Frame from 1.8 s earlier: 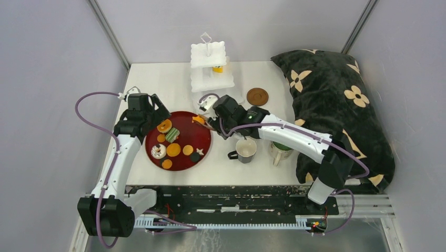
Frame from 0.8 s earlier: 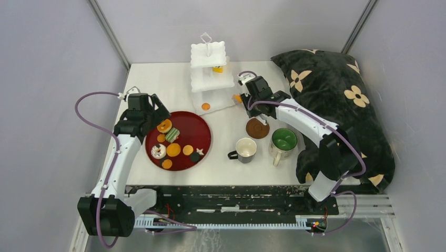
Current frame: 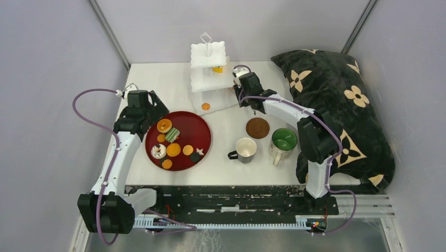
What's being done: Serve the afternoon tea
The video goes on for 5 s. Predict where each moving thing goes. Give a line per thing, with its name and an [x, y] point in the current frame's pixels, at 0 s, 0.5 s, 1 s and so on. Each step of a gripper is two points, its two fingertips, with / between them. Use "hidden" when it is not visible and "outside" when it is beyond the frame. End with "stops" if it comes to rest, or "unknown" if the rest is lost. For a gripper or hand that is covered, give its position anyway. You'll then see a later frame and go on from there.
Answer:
round orange biscuit: [187, 150] [187, 150] [187, 150] [187, 150] [187, 150] [187, 150] [187, 150] [187, 150] [187, 150] [192, 143] [194, 139]
round black cookie: [194, 157] [194, 157] [194, 157] [194, 157] [194, 157] [194, 157] [194, 157] [194, 157] [194, 157] [199, 153] [201, 150]
metal tongs: [241, 100] [236, 97] [235, 97] [237, 98] [243, 104] [250, 111] [225, 136] [207, 156] [204, 159] [211, 152] [214, 148]
robot's right gripper: [240, 100]/[246, 98] [234, 98]/[240, 96] [232, 98]/[239, 96] [234, 97]/[241, 94] [240, 104]/[246, 102] [249, 112]/[253, 111] [221, 139]/[224, 136] [205, 160]/[207, 157] [204, 162]/[205, 159] [212, 156]/[214, 152] [212, 149]/[214, 146]

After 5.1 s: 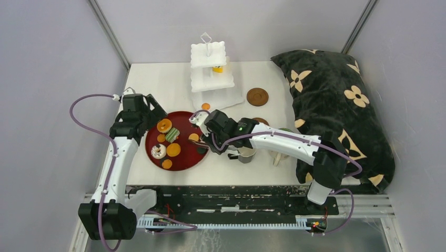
round black cookie: [201, 150] [198, 150] [194, 150] [191, 151] [189, 154] [186, 156] stops
metal tongs: [214, 148] [215, 149] [216, 150] [218, 147] [220, 144] [222, 140] [221, 141] [219, 143] [217, 146] [215, 148] [214, 150]
robot's right gripper: [213, 149]/[215, 146] [224, 153]/[226, 150] [216, 154]/[218, 151] [221, 143]/[224, 140] [213, 158]/[215, 155] [220, 143]/[222, 141] [226, 147]/[230, 142] [221, 148]/[225, 142] [215, 150]/[220, 144] [214, 148]/[219, 142] [211, 154]/[217, 147]

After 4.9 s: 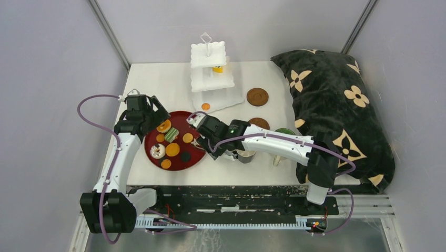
star cookie: [196, 143] [196, 142] hidden hidden hidden hidden [218, 105] hidden hidden [229, 98] [229, 98]
metal tongs: [214, 150] [214, 151] [215, 153] [217, 154] [217, 153] [225, 138] [233, 122] [237, 115] stops
robot's right gripper: [212, 154]/[217, 147] [211, 155]/[217, 148] [212, 155]/[219, 150] [214, 157]/[220, 151] [215, 155]/[220, 150] [215, 142]/[219, 137] [232, 124]/[237, 120] [238, 119]/[244, 116] [238, 112]/[243, 110] [236, 111]/[243, 108] [240, 110]/[245, 108]

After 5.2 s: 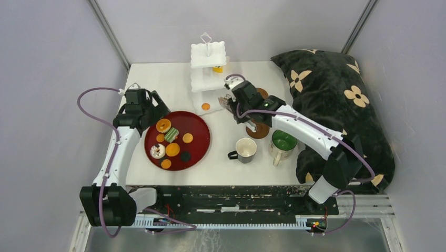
round orange biscuit: [187, 138] [187, 138] [187, 138] [187, 138] [187, 137] [187, 137] [187, 136] [187, 135] [188, 132] [202, 112] [210, 92]
metal tongs: [238, 114] [213, 141] [211, 142] [211, 143] [210, 144] [210, 144] [209, 144] [208, 144] [208, 139] [222, 122] [230, 105]
robot's right gripper: [235, 117]/[239, 115] [212, 144]/[216, 140] [209, 147]/[214, 141] [210, 149]/[215, 143] [209, 150]/[215, 143] [208, 150]/[214, 143] [206, 151]/[213, 143] [206, 149]/[211, 143] [207, 145]/[213, 139] [220, 126]/[226, 120] [231, 110]/[239, 105]

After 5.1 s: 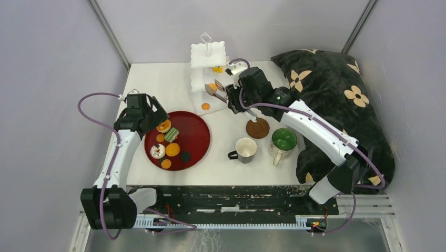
round orange biscuit: [212, 88] [207, 82] [203, 80] [203, 79] [203, 77] [203, 81] stops
round black cookie: [185, 157] [185, 157] [185, 157] [185, 157] [185, 157] [185, 157] [185, 157] [185, 157] [185, 157] [186, 156] [196, 141]
metal tongs: [231, 102] [222, 95] [217, 92] [216, 92] [217, 90] [217, 90] [218, 120] [217, 147] [209, 158] [206, 162] [214, 149]
robot's right gripper: [230, 105]/[237, 101] [220, 98]/[227, 94] [215, 94]/[222, 91] [214, 95]/[221, 91] [215, 93]/[223, 89] [215, 94]/[222, 90] [223, 108]/[226, 106] [216, 150]/[218, 147] [209, 163]/[211, 159] [206, 167]/[208, 163] [213, 152]/[215, 149]

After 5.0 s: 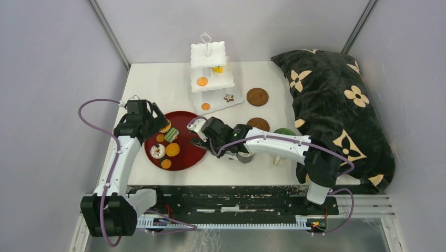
round black cookie: [196, 141] [195, 141] [195, 141] [195, 141] [197, 142] [197, 142] [199, 141] [208, 114] [226, 89] [228, 78] [222, 80]
metal tongs: [214, 149] [215, 148] [217, 150] [217, 151] [216, 151] [217, 152] [217, 149] [228, 126] [244, 105] [244, 92] [238, 91]
robot's right gripper: [212, 153]/[214, 150] [213, 148]/[216, 143] [218, 151]/[223, 145] [217, 153]/[223, 145] [216, 155]/[222, 147] [215, 157]/[222, 149] [215, 153]/[220, 147] [228, 130]/[234, 125] [244, 108]/[251, 103] [243, 96]/[250, 92] [235, 96]/[242, 92]

